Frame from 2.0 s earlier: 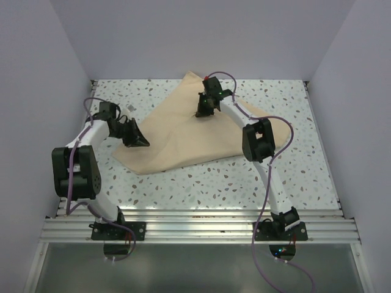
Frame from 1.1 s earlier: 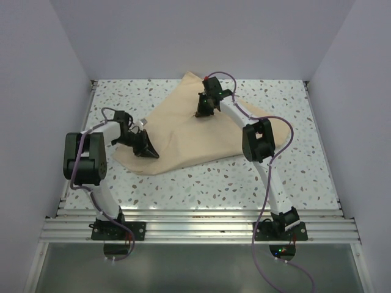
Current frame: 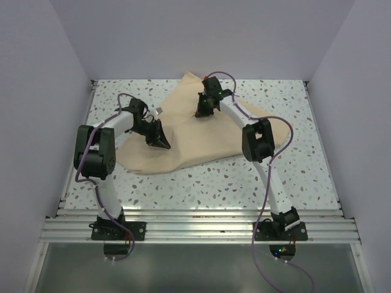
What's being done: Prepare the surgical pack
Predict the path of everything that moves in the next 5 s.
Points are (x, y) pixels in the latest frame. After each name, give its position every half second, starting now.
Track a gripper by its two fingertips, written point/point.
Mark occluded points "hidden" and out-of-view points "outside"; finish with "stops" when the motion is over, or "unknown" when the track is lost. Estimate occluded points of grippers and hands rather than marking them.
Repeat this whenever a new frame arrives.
robot's left gripper: (170, 147)/(170, 147) (171, 164)/(171, 164) (169, 164)/(170, 164) (161, 162)/(161, 162) (159, 160)/(160, 159) (148, 151)/(151, 149) (151, 163)/(153, 161) (151, 143)/(154, 141) (127, 146)/(135, 141) (106, 157)/(115, 149) (115, 154)/(120, 147)
robot's right gripper: (197, 116)/(197, 116) (191, 114)/(199, 115) (218, 103)/(228, 106) (249, 124)/(254, 127) (251, 134)/(256, 136) (256, 124)/(261, 127) (253, 123)/(260, 126) (234, 117)/(244, 121) (225, 110)/(235, 113) (181, 131)/(189, 131) (186, 133)/(193, 133)

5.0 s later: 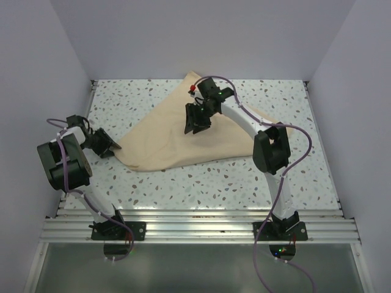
beige wrapping cloth: (198, 128) (200, 127) (201, 126) (205, 125) (213, 124) (216, 124) stops
robot's left gripper: (115, 154)/(121, 148) (120, 151)/(120, 151) (126, 141)/(126, 141) (144, 129)/(144, 129) (171, 115)/(171, 115) (199, 110)/(199, 110) (219, 123)/(219, 123) (219, 128)/(223, 126) (205, 123)/(207, 122) (209, 142)/(210, 142) (206, 147)/(206, 147)
robot's right gripper: (185, 133)/(193, 133) (173, 141)/(178, 140) (173, 159)/(174, 159) (173, 163)/(174, 162) (210, 125)/(211, 125) (233, 141)/(234, 142) (232, 142)/(232, 142) (231, 141)/(232, 141) (238, 124)/(242, 125) (242, 148)/(243, 148) (237, 150)/(237, 150)

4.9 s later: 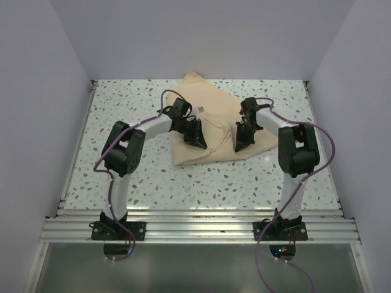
beige wrapping cloth: (217, 124) (217, 124) (217, 124) (217, 124) (217, 124) (217, 124) (216, 123) (213, 123) (200, 122) stops
robot's left gripper: (206, 147)/(207, 147) (206, 147)/(206, 147) (206, 147)/(206, 147) (205, 147)/(205, 147) (203, 146)/(204, 146) (203, 145)/(204, 144) (203, 143)/(204, 143) (207, 138)/(208, 138) (201, 139)/(202, 139) (170, 140)/(172, 140) (171, 147)/(172, 147)
robot's right gripper: (237, 150)/(237, 150) (238, 148)/(238, 148) (238, 154)/(238, 154) (261, 149)/(261, 149) (270, 135)/(279, 140) (280, 128)/(294, 138) (284, 129)/(284, 129) (259, 102)/(259, 102) (211, 94)/(211, 94) (191, 106)/(191, 106) (169, 127)/(169, 127)

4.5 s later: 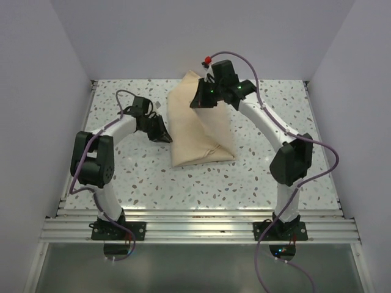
robot's left gripper: (170, 140)/(172, 140) (171, 147)/(172, 147) (171, 148)/(173, 147) (159, 145)/(164, 142) (166, 134)/(168, 133) (187, 125)/(187, 124) (185, 140)/(186, 140) (183, 139)/(183, 139) (173, 127)/(174, 127) (181, 108)/(182, 107) (181, 113)/(181, 112)
robot's right gripper: (191, 106)/(191, 106) (169, 127)/(169, 127) (170, 132)/(170, 132) (167, 140)/(170, 140) (187, 130)/(194, 131) (191, 143)/(191, 143) (201, 159)/(201, 159) (209, 151)/(209, 151) (212, 135)/(212, 135) (205, 96)/(205, 96) (208, 107)/(208, 107)

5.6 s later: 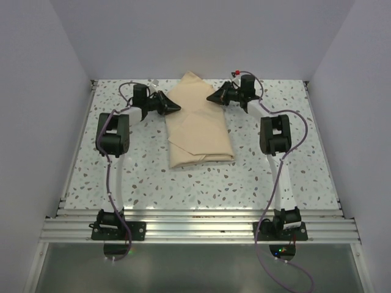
beige wrapping cloth: (198, 122) (198, 122) (198, 122) (198, 122) (198, 122) (198, 122) (198, 122) (198, 122) (197, 124) (199, 128) (201, 134)
robot's left gripper: (180, 108)/(180, 107) (180, 120)/(180, 120) (180, 108)/(180, 107) (176, 106)/(177, 105) (171, 98)/(172, 96) (159, 97)/(160, 92) (166, 98)/(170, 91) (171, 97)/(171, 95) (171, 95)/(171, 95) (181, 99)/(181, 99) (178, 109)/(178, 109)
robot's right gripper: (207, 99)/(207, 99) (208, 115)/(208, 116) (206, 100)/(206, 100) (203, 103)/(203, 103) (212, 94)/(213, 95) (222, 88)/(225, 93) (212, 90)/(217, 94) (209, 91)/(211, 93) (210, 92)/(210, 92) (211, 92)/(211, 92) (215, 104)/(215, 104)

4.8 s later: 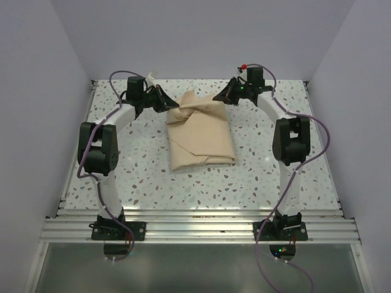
beige wrapping cloth: (200, 132) (201, 137) (202, 142) (202, 146) (202, 146) (202, 146) (202, 146) (202, 145) (202, 147) (202, 150) (202, 152)
robot's left gripper: (178, 106)/(178, 105) (177, 118)/(177, 118) (175, 138)/(175, 138) (174, 143)/(174, 143) (174, 143)/(174, 143) (174, 143)/(175, 143) (174, 143)/(175, 143) (175, 143)/(175, 143) (172, 143)/(175, 141) (165, 140)/(166, 140) (165, 161)/(165, 161)
robot's right gripper: (214, 100)/(214, 100) (217, 116)/(217, 117) (220, 133)/(220, 133) (217, 127)/(229, 133) (202, 107)/(213, 108) (188, 116)/(195, 116) (189, 116)/(196, 118) (190, 116)/(196, 118) (189, 116)/(189, 117) (197, 124)/(197, 124) (196, 154)/(196, 154)

